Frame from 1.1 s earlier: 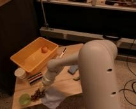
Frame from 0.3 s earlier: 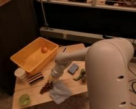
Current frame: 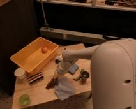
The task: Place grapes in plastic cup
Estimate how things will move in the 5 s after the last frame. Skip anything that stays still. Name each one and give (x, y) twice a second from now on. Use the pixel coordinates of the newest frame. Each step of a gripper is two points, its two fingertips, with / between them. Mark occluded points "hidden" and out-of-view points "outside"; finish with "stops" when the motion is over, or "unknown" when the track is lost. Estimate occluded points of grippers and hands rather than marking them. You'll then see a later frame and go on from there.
bunch of dark red grapes: (52, 84) (53, 84) (53, 83) (54, 83) (55, 83) (55, 83) (55, 83) (54, 84) (51, 84) (52, 81) (47, 79)
gray-blue cloth: (64, 88) (64, 88) (65, 89) (67, 90) (67, 90) (67, 90) (67, 90) (67, 90) stops
robot's right gripper: (55, 78)/(56, 78) (53, 77)/(58, 77) (50, 77)/(63, 77) (48, 77)/(62, 77) (49, 80)/(63, 78) (49, 80)/(63, 79) (50, 80)/(63, 80) (52, 80)/(59, 80) (55, 80)/(56, 80) (54, 78)/(55, 78) (49, 75)/(50, 75)

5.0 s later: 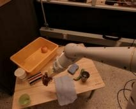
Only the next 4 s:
bunch of dark red grapes: (47, 79) (33, 83) (23, 88) (20, 91) (17, 96) (18, 98) (21, 95) (23, 95) (23, 96)
robot's right gripper: (49, 75)/(50, 75) (35, 78)/(36, 77) (24, 82)/(25, 81) (20, 84)/(21, 84) (16, 91)/(16, 90) (16, 93)/(17, 92) (19, 90)/(20, 90) (21, 90)/(22, 89) (19, 95)/(25, 86)

